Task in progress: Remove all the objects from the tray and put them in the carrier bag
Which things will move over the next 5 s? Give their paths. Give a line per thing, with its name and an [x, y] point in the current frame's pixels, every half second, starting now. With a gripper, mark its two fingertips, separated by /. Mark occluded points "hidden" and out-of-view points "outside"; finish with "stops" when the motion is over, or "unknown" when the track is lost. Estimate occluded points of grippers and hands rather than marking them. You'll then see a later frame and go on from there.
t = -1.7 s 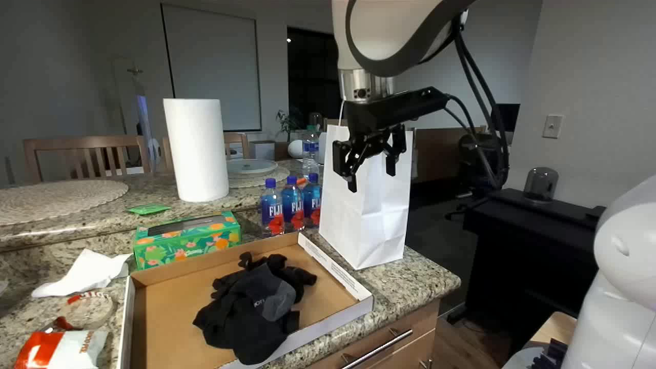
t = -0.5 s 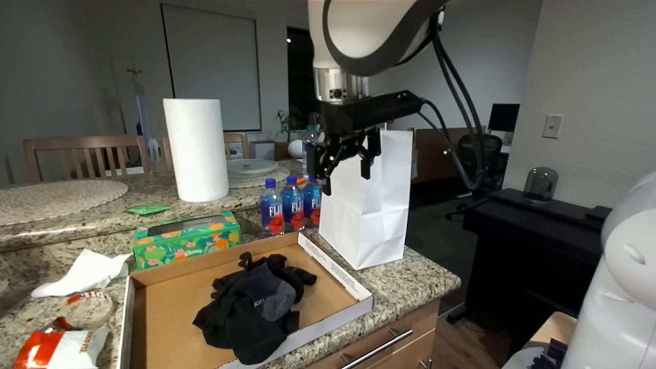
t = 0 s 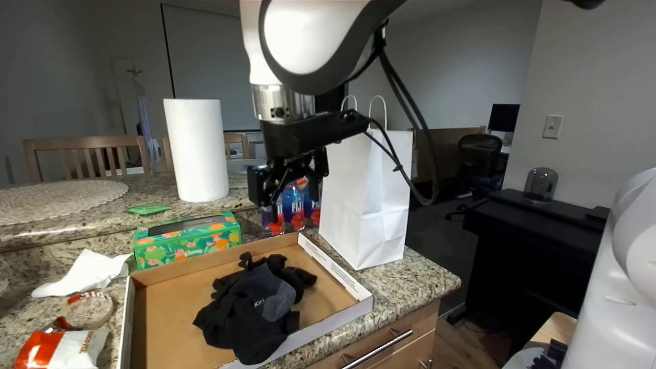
black and grey socks: [258, 295] [258, 295] [258, 295] [258, 296] [257, 299] [256, 301] [250, 308] [247, 311] [246, 308] [245, 304] [248, 280]
black sock bundle: [244, 328] [244, 328] [244, 328] [244, 328] [244, 328] [244, 328] [236, 335] [232, 339] [232, 339] [233, 339] [237, 334]
cardboard tray: [235, 303] [235, 303] [235, 303] [235, 303] [235, 303] [235, 303] [228, 309] stops
gripper: [313, 200]/[276, 219] [304, 219]/[266, 242] [289, 261]/[246, 283] [277, 274]/[234, 288] [270, 300]/[226, 317] [267, 310]/[235, 324] [258, 320]/[247, 325] [254, 316]/[241, 323] [253, 314]/[239, 321] [249, 310]/[244, 313] [248, 278]/[243, 280]

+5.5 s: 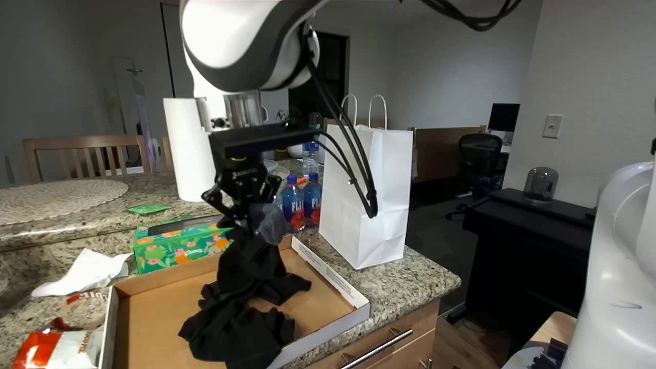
black and grey socks: [253, 249] [268, 181] [296, 109] [322, 58] [351, 43] [367, 65] [376, 84] [374, 100] [371, 110] [369, 115] hidden
gripper: [256, 234]/[252, 236] [272, 169]/[267, 171] [302, 100]/[298, 101] [325, 42]/[320, 43] [366, 20]/[361, 20] [388, 38]/[384, 38] [382, 68]/[378, 68] [378, 84]/[374, 84] [376, 91]/[371, 91] [383, 90]/[362, 90] [389, 72]/[353, 69]

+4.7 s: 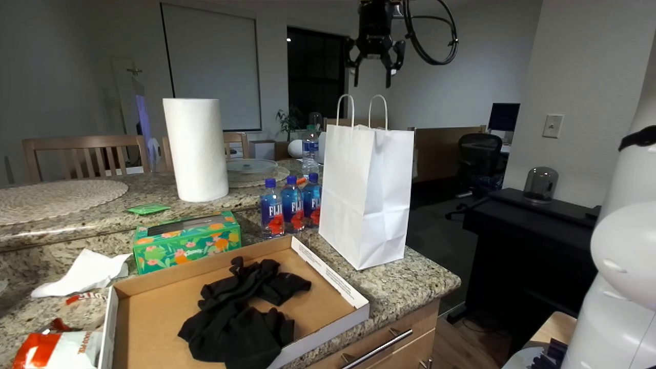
black sock: [239, 283] [239, 283] [239, 283] [239, 283] [239, 283] [239, 283] [239, 284] [238, 286] [247, 285] [269, 219] [291, 152]
gripper: [387, 87]/[358, 86] [377, 54]/[338, 52] [306, 81]/[261, 83] [264, 175]/[224, 189] [272, 229]/[235, 245] [273, 265]/[235, 277] [272, 278]/[233, 286] [263, 285]/[241, 288] [267, 281]/[258, 283] [260, 259]/[250, 261] [279, 170]/[268, 172]

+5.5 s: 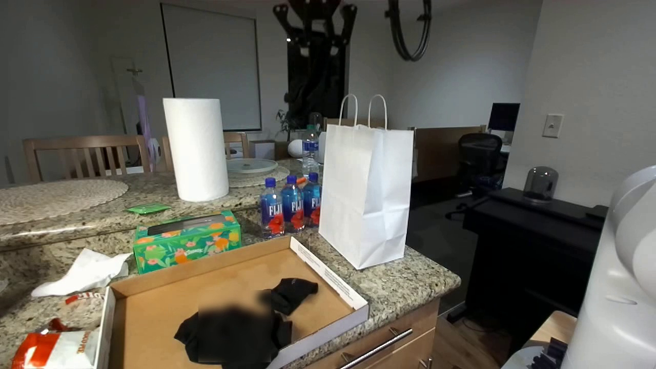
black sock: [312, 90] [338, 85] [365, 80] [386, 78] [382, 88] [379, 97] [377, 108] [379, 122] hidden hidden hidden
gripper: [326, 71]/[315, 71] [387, 54]/[377, 54] [422, 76]/[413, 76] [387, 67]/[379, 68] [390, 82]/[382, 84] [396, 85]/[389, 87] [376, 105]/[369, 106] [379, 98]/[364, 102] [382, 80]/[351, 89] [342, 68]/[301, 76] [287, 129]/[241, 134]

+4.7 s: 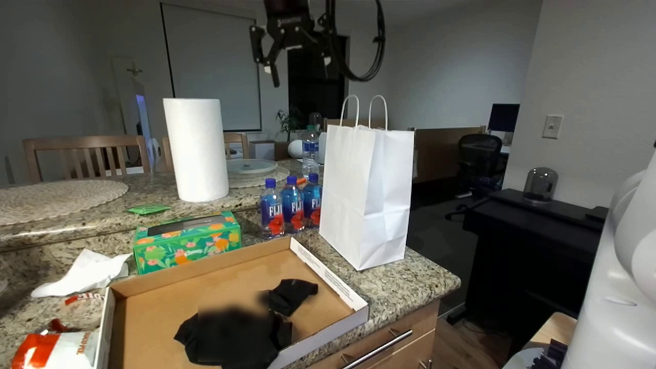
black sock bundle: [234, 337] [234, 337] [234, 337] [233, 337] [233, 337] [233, 337] [232, 336] [232, 335] [244, 280] [263, 199] [290, 120]
gripper: [322, 81]/[279, 87] [277, 159]/[232, 165] [257, 226]/[212, 240] [233, 290]/[185, 319] [255, 327]/[220, 364] [255, 332]/[227, 362] [254, 335]/[241, 348] [247, 337]/[244, 341] [246, 289]/[243, 292] [255, 199]/[252, 201] [297, 99]/[293, 101]

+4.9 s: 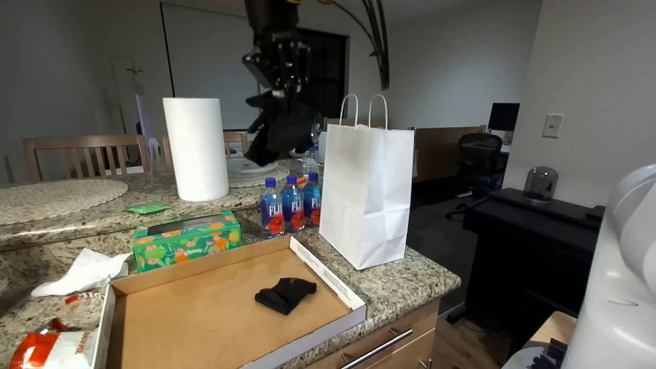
black sock bundle: [280, 128] [352, 71] [406, 56] [399, 76] [392, 93] hidden hidden hidden hidden hidden hidden
gripper: [291, 110]/[287, 112] [357, 49]/[353, 50] [414, 36]/[410, 37] [407, 56]/[403, 56] [398, 78]/[394, 78] [386, 81]/[382, 81] [374, 87]/[371, 88] [371, 91]/[354, 93] [367, 78]/[333, 80] [325, 69]/[282, 71] [299, 100]/[255, 107]

